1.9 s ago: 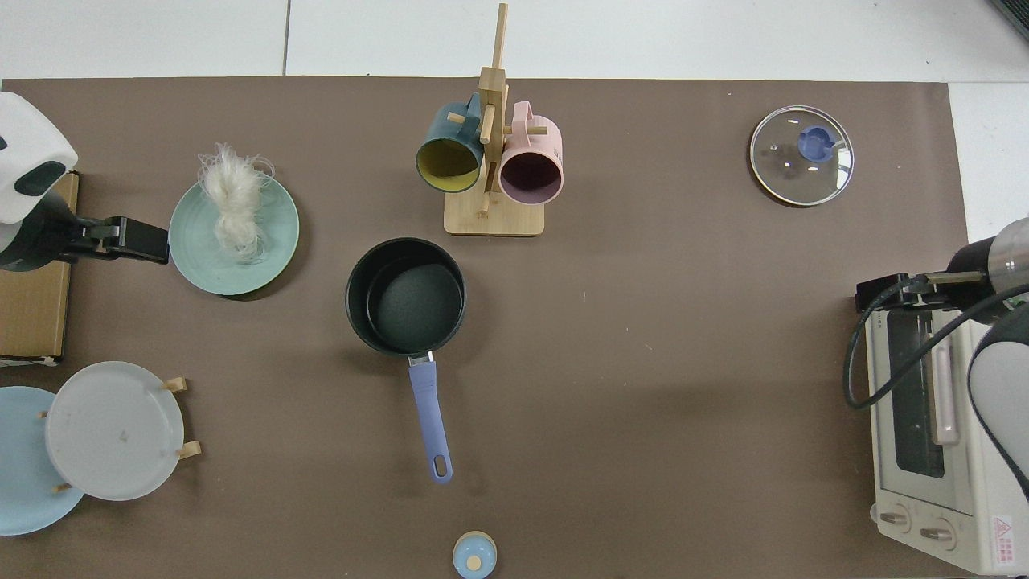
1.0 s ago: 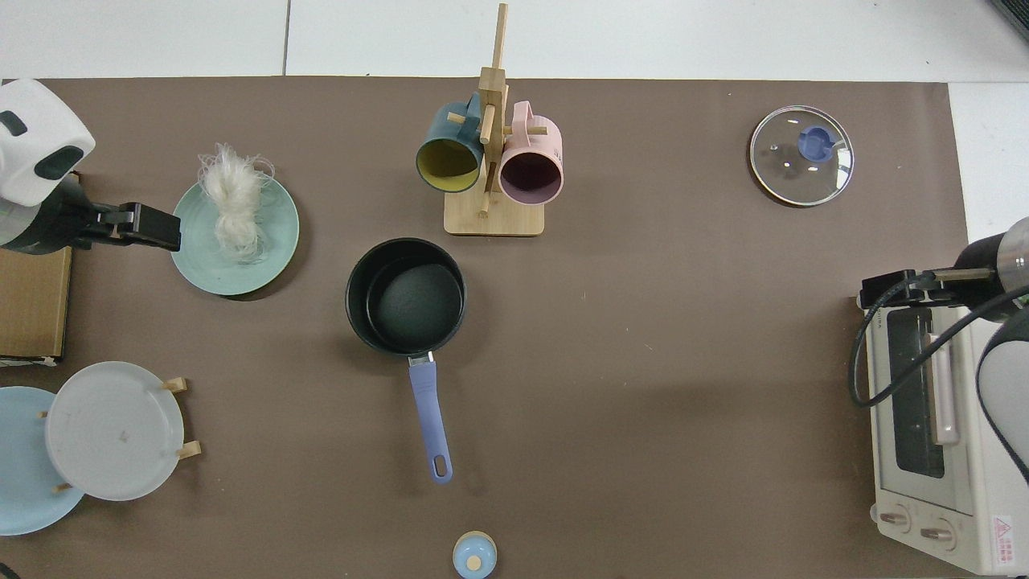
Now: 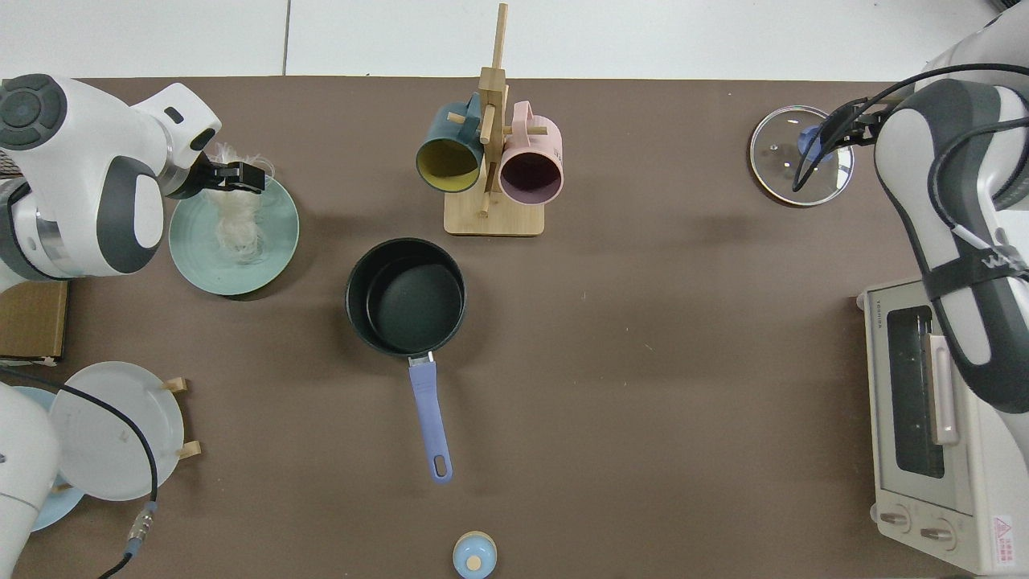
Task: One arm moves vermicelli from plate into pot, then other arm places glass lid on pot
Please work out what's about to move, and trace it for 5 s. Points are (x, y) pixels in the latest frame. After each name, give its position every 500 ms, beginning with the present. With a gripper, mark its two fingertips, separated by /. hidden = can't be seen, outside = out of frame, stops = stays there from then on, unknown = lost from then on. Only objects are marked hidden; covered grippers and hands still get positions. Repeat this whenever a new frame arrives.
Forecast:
white vermicelli bundle: (235, 203) (236, 206) (236, 209) (229, 204) (202, 195) (226, 217) (286, 248) (353, 283) (400, 303) (412, 310) (413, 305)
glass lid with blue knob: (801, 156) (801, 156) (801, 156) (801, 156) (801, 156) (801, 156) (801, 156) (801, 155) (809, 151) (861, 142) (924, 242)
robot's left gripper: (256, 187)/(197, 187) (263, 196)/(206, 200) (271, 205)/(226, 206) (255, 205)/(234, 203) (228, 197)/(206, 193) (219, 215)/(192, 211) (327, 246)/(300, 244) (371, 277)/(346, 277) (415, 294)/(392, 296) (424, 304)/(403, 306) (438, 297)/(382, 302)
robot's right gripper: (897, 151)/(830, 149) (855, 144)/(797, 141) (852, 148)/(797, 144) (851, 152)/(797, 147) (845, 154)/(792, 148) (846, 150)/(793, 144) (842, 146)/(793, 141) (829, 143)/(796, 139) (834, 134)/(801, 131) (899, 123)/(859, 122) (957, 228)/(912, 227)

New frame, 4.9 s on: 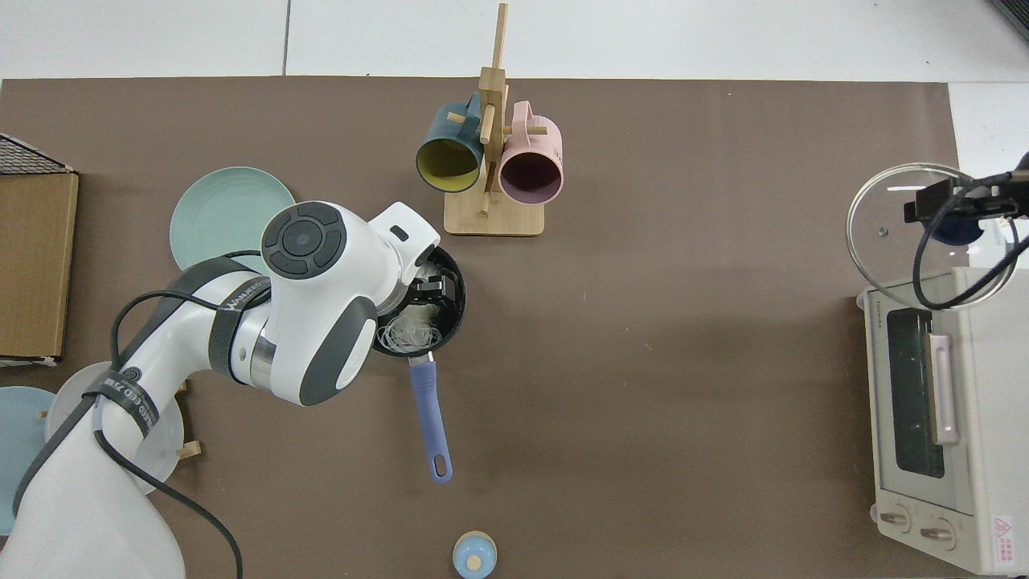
glass lid with blue knob: (931, 235) (859, 303) (696, 338) (541, 344) (451, 319) (404, 298) stops
robot's left gripper: (437, 299)/(384, 303) (388, 268)/(324, 278) (249, 240)/(181, 244) (171, 244)/(95, 241) (143, 262)/(57, 263) (140, 262)/(55, 264) (146, 262)/(61, 264) stops
robot's right gripper: (957, 215)/(913, 214) (907, 302)/(865, 304) (720, 328)/(675, 328) (547, 339)/(503, 339) (457, 295)/(416, 298) (416, 275)/(377, 279) (408, 282)/(370, 288) (412, 276)/(375, 284) (414, 278)/(377, 285) (424, 274)/(365, 286) (469, 258)/(396, 265)

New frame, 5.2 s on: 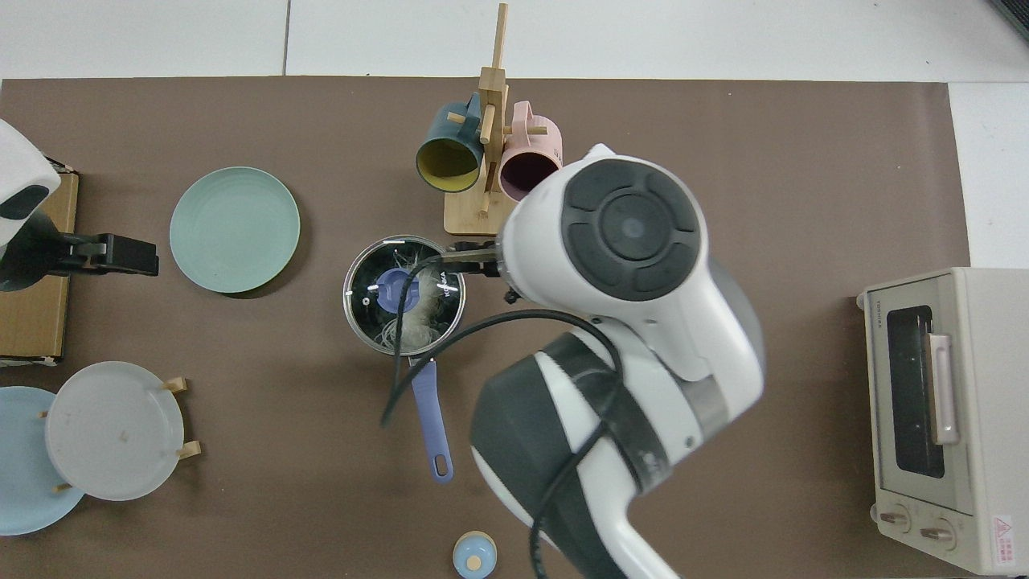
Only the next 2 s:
robot's right gripper: (566, 264)/(487, 263) (761, 322)/(684, 306) (894, 311)/(815, 298) (952, 272)/(870, 258) (937, 266)/(858, 256)

